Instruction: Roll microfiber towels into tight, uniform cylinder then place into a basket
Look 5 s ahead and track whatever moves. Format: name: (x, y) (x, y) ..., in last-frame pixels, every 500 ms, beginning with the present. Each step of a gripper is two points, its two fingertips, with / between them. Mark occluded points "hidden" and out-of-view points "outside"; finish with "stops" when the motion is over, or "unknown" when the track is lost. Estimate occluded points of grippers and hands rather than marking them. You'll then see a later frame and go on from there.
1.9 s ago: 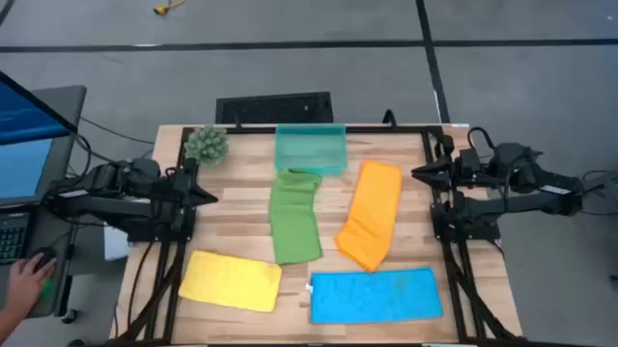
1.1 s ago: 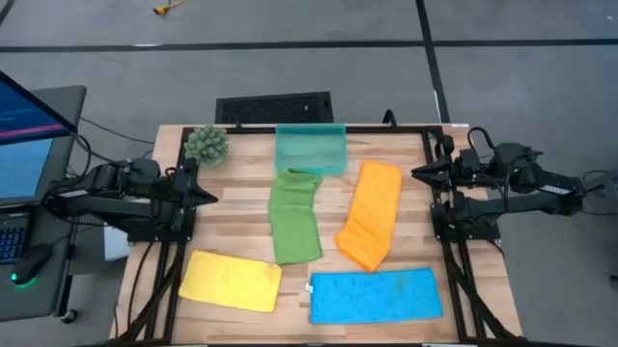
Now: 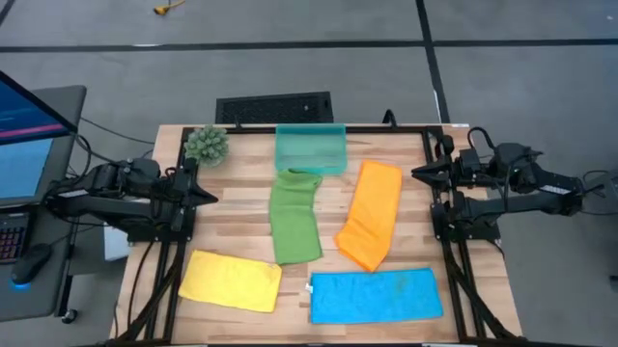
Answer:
robot's left gripper: (219, 200)/(219, 200) (219, 200)/(219, 200) (219, 200)/(219, 200) (220, 197)/(220, 197) (220, 193)/(220, 201) (240, 178)/(238, 191) (262, 187)/(260, 201) (269, 221)/(266, 235) (273, 239)/(269, 252) (277, 241)/(273, 252) (278, 250)/(273, 258)

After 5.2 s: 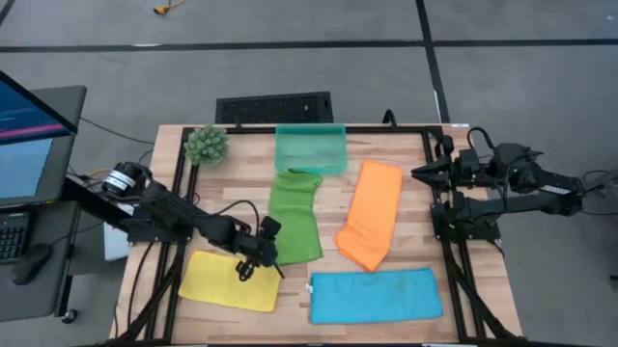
robot's left gripper: (276, 249)/(271, 257) (281, 253)/(275, 261) (284, 254)/(280, 261) (283, 260)/(283, 260) (283, 264)/(283, 265) (287, 265)/(287, 266) (291, 266)/(291, 266) (288, 264)/(288, 264) (287, 262)/(287, 262) (287, 257)/(287, 257) (287, 256)/(287, 256)
robot's right gripper: (410, 176)/(410, 171) (410, 176)/(410, 171) (410, 177)/(409, 172) (410, 177)/(409, 172) (412, 173)/(412, 168) (434, 148)/(433, 143) (379, 176)/(378, 171) (356, 222)/(354, 211) (339, 246)/(337, 236) (327, 261)/(325, 251) (316, 266)/(313, 256)

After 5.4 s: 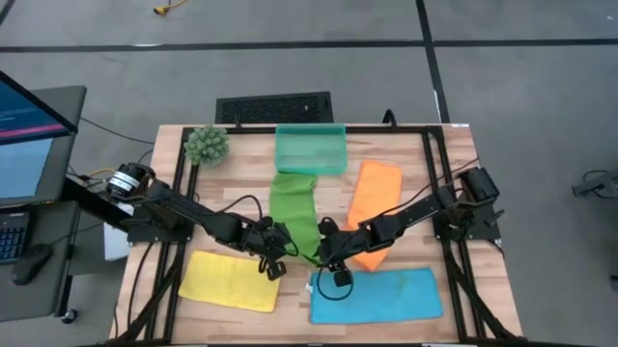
robot's left gripper: (288, 253)/(288, 253) (289, 254)/(289, 254) (290, 253)/(290, 253) (292, 252)/(292, 252) (295, 251)/(295, 251) (295, 251)/(295, 251) (288, 261)/(288, 261) (279, 262)/(279, 262) (277, 263)/(277, 263) (276, 259)/(276, 259) (274, 255)/(276, 257)
robot's right gripper: (317, 268)/(313, 257) (321, 269)/(318, 258) (323, 270)/(320, 259) (320, 265)/(318, 255) (321, 268)/(319, 258) (320, 264)/(320, 261) (323, 269)/(323, 269) (316, 261)/(316, 261) (314, 259)/(314, 259) (307, 256)/(307, 255) (309, 254)/(309, 252)

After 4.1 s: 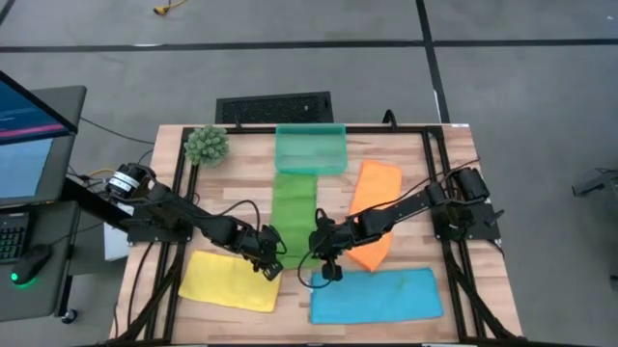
robot's left gripper: (276, 263)/(276, 263) (276, 258)/(276, 258) (274, 255)/(276, 257) (272, 254)/(275, 257) (272, 253)/(275, 256) (272, 253)/(275, 256) (271, 252)/(276, 257) (272, 252)/(276, 259) (279, 255)/(280, 263) (271, 246)/(272, 255) (278, 256)/(276, 266)
robot's right gripper: (312, 257)/(312, 257) (307, 254)/(307, 254) (309, 253)/(309, 250) (307, 255)/(309, 245) (307, 265)/(306, 255) stops

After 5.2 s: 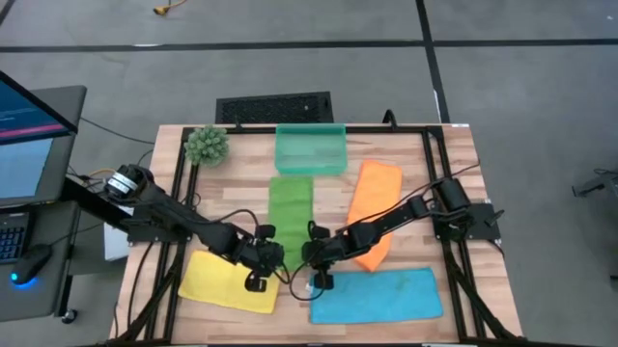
green microfiber towel: (291, 224) (291, 224) (291, 224) (293, 225) (298, 227) (300, 225) (301, 221) (302, 218) stops
robot's left gripper: (279, 259)/(277, 269) (278, 265)/(276, 274) (277, 263)/(276, 270) (275, 267)/(275, 268) (275, 269)/(275, 270) (277, 264)/(277, 264) (276, 254)/(276, 254) (276, 246)/(276, 246) (277, 243)/(277, 243) (279, 247)/(279, 247) (278, 242)/(278, 242)
robot's right gripper: (308, 266)/(308, 264) (308, 263)/(308, 262) (309, 265)/(309, 263) (309, 266)/(309, 265) (310, 274)/(310, 273) (311, 271)/(311, 270) (310, 263)/(310, 263) (309, 256)/(310, 255) stops

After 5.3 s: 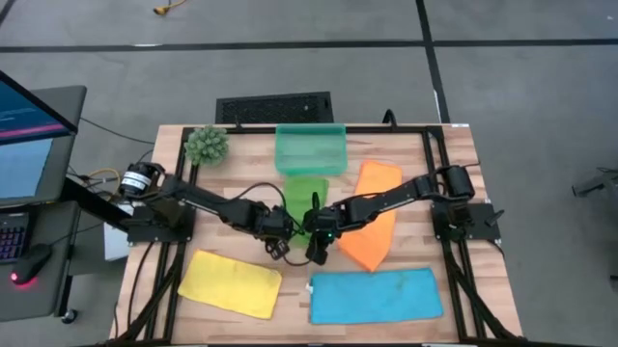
robot's left gripper: (278, 234)/(278, 234) (280, 230)/(280, 230) (280, 231)/(280, 231) (279, 232)/(279, 232) (279, 232)/(279, 232) (279, 232)/(280, 232) (279, 233)/(279, 233) (281, 249)/(281, 249) (279, 259)/(279, 259) stops
robot's right gripper: (311, 244)/(311, 244) (314, 237)/(314, 237) (315, 236)/(317, 234) (316, 236)/(320, 230) (316, 233)/(320, 225) (311, 241)/(312, 236) (315, 232)/(315, 231) (317, 255)/(317, 255) (315, 261)/(316, 260) (319, 266)/(319, 265) (323, 275)/(322, 273)

